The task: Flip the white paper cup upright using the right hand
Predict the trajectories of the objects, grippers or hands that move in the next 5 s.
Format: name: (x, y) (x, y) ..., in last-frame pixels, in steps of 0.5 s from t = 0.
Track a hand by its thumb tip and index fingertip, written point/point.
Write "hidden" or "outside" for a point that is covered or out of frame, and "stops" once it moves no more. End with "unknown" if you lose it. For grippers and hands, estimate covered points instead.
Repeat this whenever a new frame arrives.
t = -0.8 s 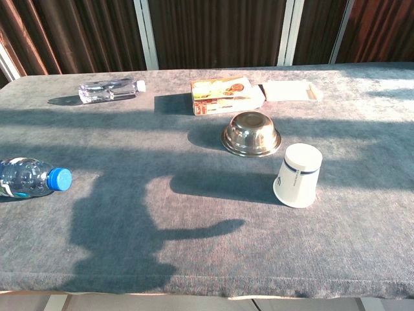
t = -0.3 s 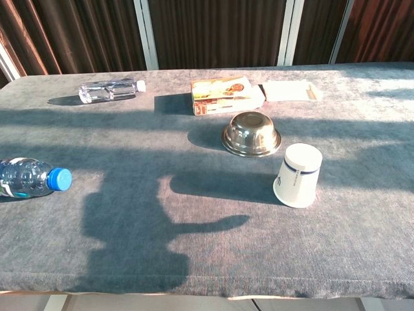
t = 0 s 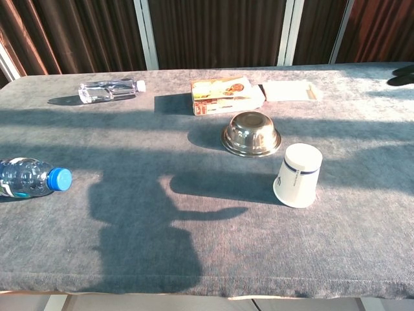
white paper cup: (298, 176) (298, 176) (298, 176) (301, 177) (305, 169) (291, 154) (293, 168) (302, 170) stops
five-fingered robot hand: outside (355, 182)/(317, 123) (318, 192)/(283, 138) (312, 194)/(287, 153) (311, 186)/(293, 147) (296, 169)/(285, 130) (300, 181)/(287, 146) (318, 187)/(293, 135) (313, 195)/(278, 143) (306, 200)/(268, 154) (307, 199)/(276, 159)

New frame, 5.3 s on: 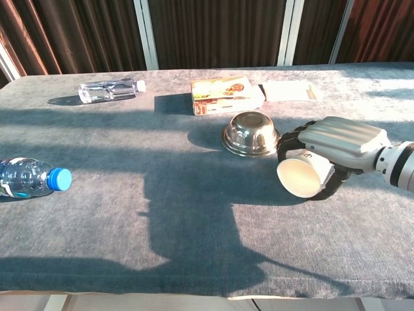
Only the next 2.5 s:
white paper cup: (306, 171) (301, 167) (296, 174) (298, 187) stops
five-fingered robot hand: (307, 198)/(281, 162) (292, 192)/(278, 154) (289, 191)/(268, 168) (312, 190)/(279, 141) (329, 179)/(289, 102) outside

